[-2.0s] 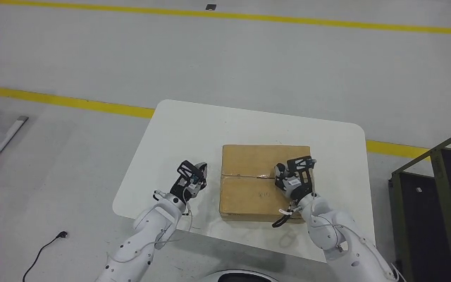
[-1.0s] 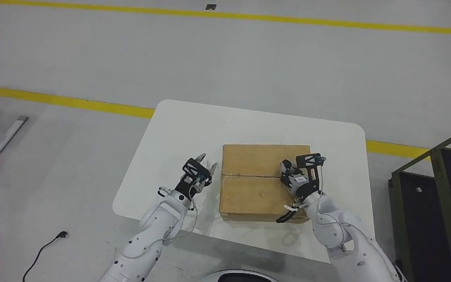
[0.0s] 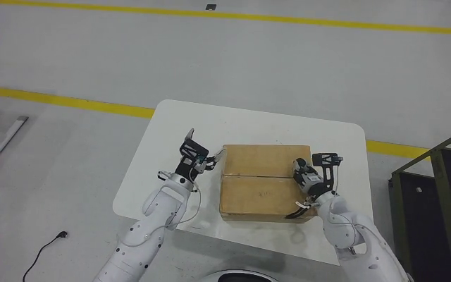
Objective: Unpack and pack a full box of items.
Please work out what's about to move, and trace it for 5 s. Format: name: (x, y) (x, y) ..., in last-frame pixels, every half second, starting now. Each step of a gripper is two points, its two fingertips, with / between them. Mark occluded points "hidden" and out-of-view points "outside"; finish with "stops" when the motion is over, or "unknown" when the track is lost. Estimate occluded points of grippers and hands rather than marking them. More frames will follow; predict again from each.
robot's left gripper: (189, 128)/(226, 152) (209, 121)/(245, 148) (236, 127)/(268, 160) (260, 133)/(288, 171) (280, 130)/(306, 170) (284, 119)/(313, 159) (207, 108)/(246, 138) (165, 142)/(204, 164) (162, 146)/(202, 168) stops
robot's right gripper: (293, 161)/(293, 161) (322, 154)/(323, 154) (361, 155)/(361, 155) (383, 162)/(384, 162) (395, 167)/(396, 167) (389, 166)/(389, 166) (329, 163)/(342, 162) (281, 206)/(295, 183) (273, 220)/(292, 184) (253, 218)/(267, 184) (246, 212)/(254, 188)

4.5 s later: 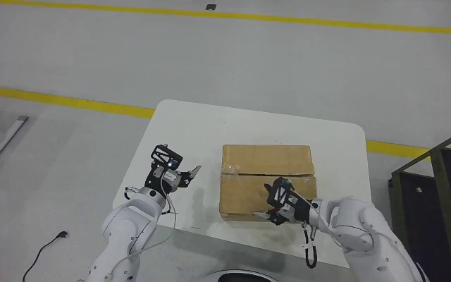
robot's right gripper: (253, 218)/(267, 184) (246, 212)/(254, 188) (258, 186)/(258, 186) (269, 171)/(269, 171) (274, 162)/(274, 161) (272, 165)/(272, 165) (269, 169)/(269, 168) (277, 171)/(277, 171) (278, 173)/(278, 173) (285, 186)/(293, 152) (296, 188)/(321, 151)

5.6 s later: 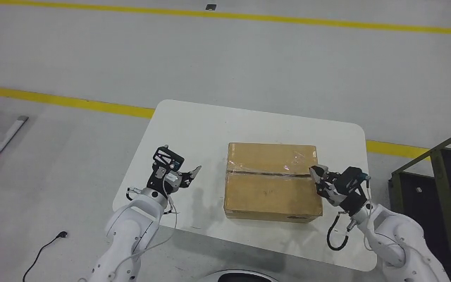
robot's right gripper: (308, 168)/(308, 167) (302, 169)/(304, 167) (278, 196)/(292, 159) (277, 182)/(285, 163) (276, 168)/(276, 168) (274, 170)/(274, 170) (271, 169)/(271, 168) (272, 175)/(272, 175) (271, 172)/(271, 172) (279, 180)/(279, 180) (280, 182)/(281, 182)

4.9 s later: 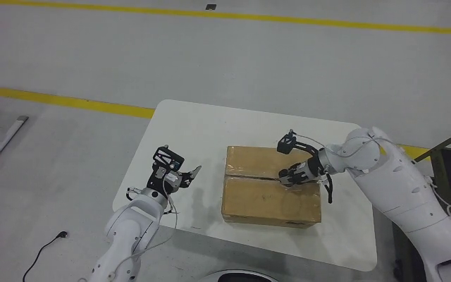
robot's right gripper: (280, 182)/(280, 181) (277, 186)/(287, 172) (281, 187)/(295, 166) (284, 188)/(299, 160) (286, 191)/(305, 160) (283, 183)/(288, 173) (278, 183)/(285, 170) (276, 183)/(282, 172) (278, 169)/(279, 169) (287, 172)/(287, 171) (295, 182)/(295, 182)

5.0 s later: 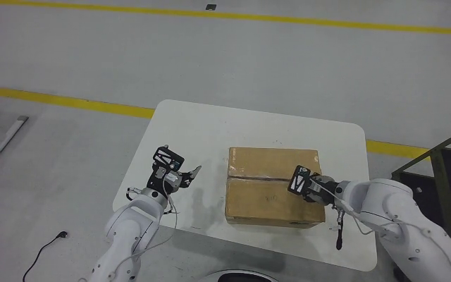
robot's right gripper: (295, 182)/(295, 182) (293, 184)/(293, 183) (292, 184)/(292, 184) (289, 188)/(296, 171) (295, 190)/(312, 161) (311, 175)/(333, 154) (322, 160)/(323, 160) (304, 174)/(316, 166) (292, 177)/(307, 167) (302, 170)/(302, 170) (309, 164)/(309, 164)

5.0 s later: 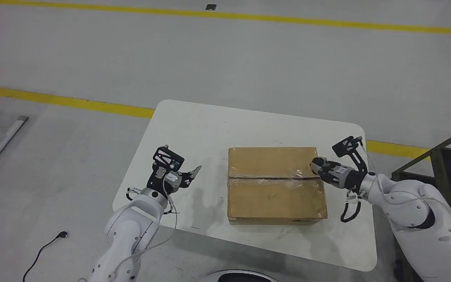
brown cardboard box: (276, 185) (276, 185) (276, 185) (276, 185) (276, 185) (276, 185) (276, 185) (257, 186) (249, 187) stops
robot's right gripper: (309, 164)/(309, 164) (268, 176)/(269, 176) (269, 168)/(270, 168) (276, 170)/(277, 170) (253, 174)/(253, 174) (283, 150)/(283, 150) (341, 185)/(341, 185) (299, 196)/(300, 196) (334, 174)/(334, 174) stops

